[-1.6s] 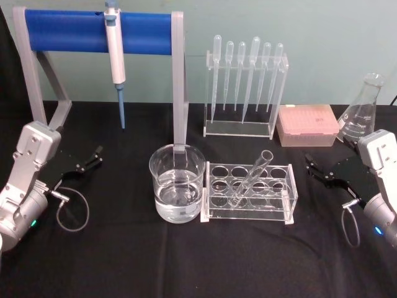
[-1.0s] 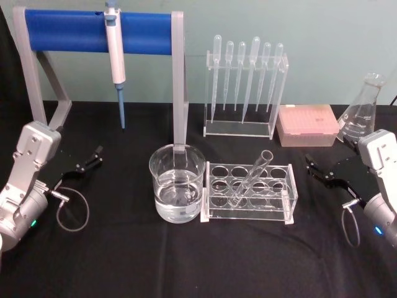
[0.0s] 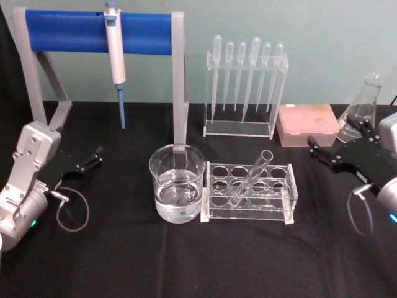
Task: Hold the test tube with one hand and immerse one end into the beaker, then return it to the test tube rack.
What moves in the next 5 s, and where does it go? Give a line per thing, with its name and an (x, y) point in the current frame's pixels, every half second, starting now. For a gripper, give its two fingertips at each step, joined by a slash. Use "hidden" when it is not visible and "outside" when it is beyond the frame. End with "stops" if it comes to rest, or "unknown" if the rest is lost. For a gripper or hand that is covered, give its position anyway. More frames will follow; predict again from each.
clear glass test tube: (250, 179) (250, 179) (250, 179) (250, 179) (250, 179) (250, 179) (250, 179) (250, 179) (252, 162) (254, 144) (254, 137)
robot's right gripper: (312, 142)/(349, 121) (304, 185)/(334, 158) (274, 208)/(300, 178) (248, 188)/(275, 161) (239, 181)/(266, 155) (240, 179)/(264, 155) (247, 172)/(258, 161) (250, 170)/(257, 164) (251, 157)/(257, 150) (251, 128)/(256, 121) (250, 114)/(255, 106)

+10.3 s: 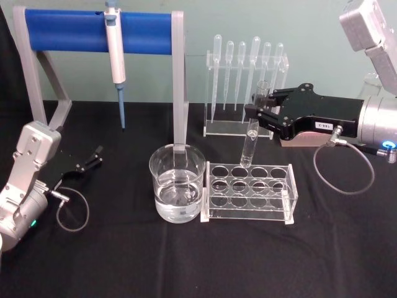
clear glass test tube: (254, 124) (254, 124) (252, 123) (232, 118) (190, 110) (184, 138) (182, 155) (181, 163) (181, 167) stops
robot's right gripper: (250, 113)/(255, 105) (250, 113)/(255, 105) (250, 113)/(255, 105) (226, 92)/(231, 85) (182, 94)/(186, 86) (177, 128)/(182, 120) (175, 144)/(179, 137) (176, 153)/(180, 146) (174, 159)/(179, 151) stops

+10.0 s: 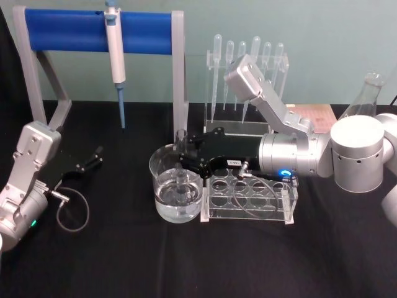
clear glass test tube: (181, 168) (181, 168) (181, 168) (181, 168) (181, 160) (191, 117) (230, 124) (258, 147) (254, 154) (250, 162) (249, 170)
robot's right gripper: (175, 158)/(179, 150) (175, 158)/(179, 150) (175, 158)/(179, 150) (175, 158)/(179, 150) (175, 150)/(179, 142) (187, 102)/(191, 93) (229, 107)/(233, 98) (255, 136)/(259, 127) (249, 141)/(254, 133) (246, 153)/(251, 145) (245, 163)/(249, 155)

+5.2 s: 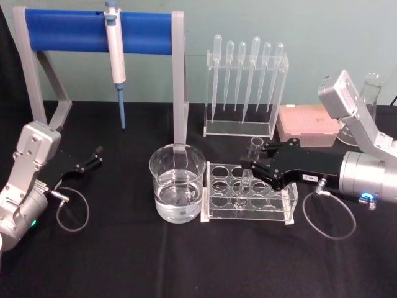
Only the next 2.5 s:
clear glass test tube: (248, 173) (248, 176) (247, 179) stops
robot's right gripper: (245, 164)/(250, 157) (244, 165)/(250, 155) (240, 161)/(257, 135) (293, 102)/(330, 84) (328, 127)/(368, 118) (326, 132)/(366, 123)

